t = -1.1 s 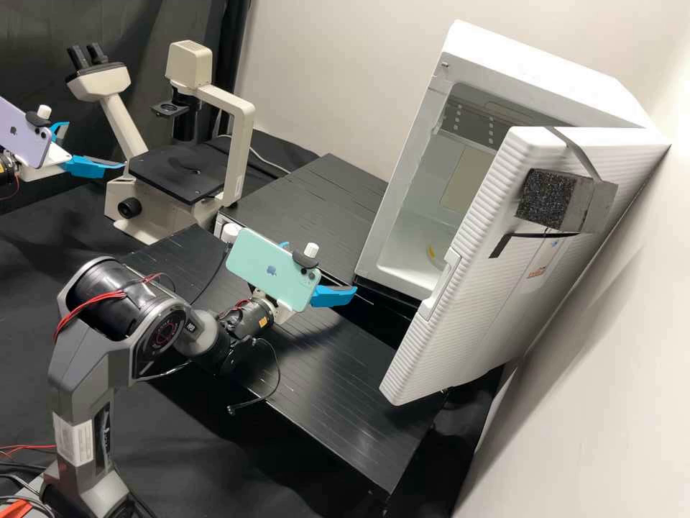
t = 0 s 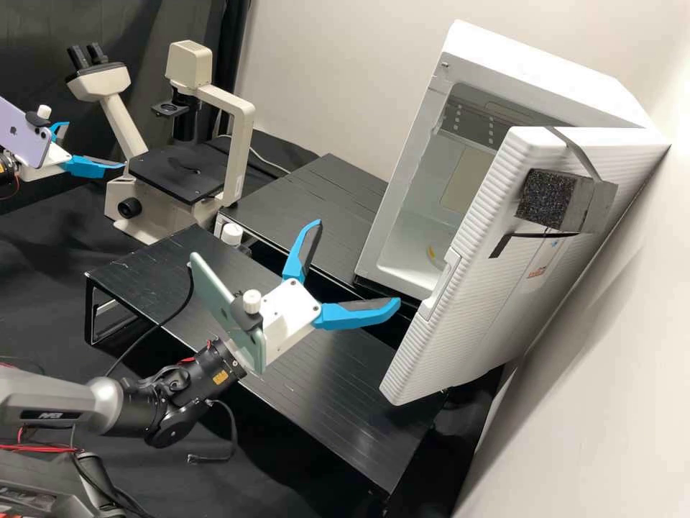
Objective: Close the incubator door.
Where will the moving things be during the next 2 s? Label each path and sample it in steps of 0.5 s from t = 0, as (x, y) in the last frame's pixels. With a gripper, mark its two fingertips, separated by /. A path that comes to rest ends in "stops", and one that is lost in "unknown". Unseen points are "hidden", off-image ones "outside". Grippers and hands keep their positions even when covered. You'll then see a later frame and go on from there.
white ribbed incubator door: (517, 257) (517, 257) (516, 256) (511, 239) (505, 203)
right gripper: (320, 221)/(400, 300) (374, 261)/(441, 357) (402, 278)/(462, 372) (377, 250)/(441, 334) (323, 204)/(398, 263)

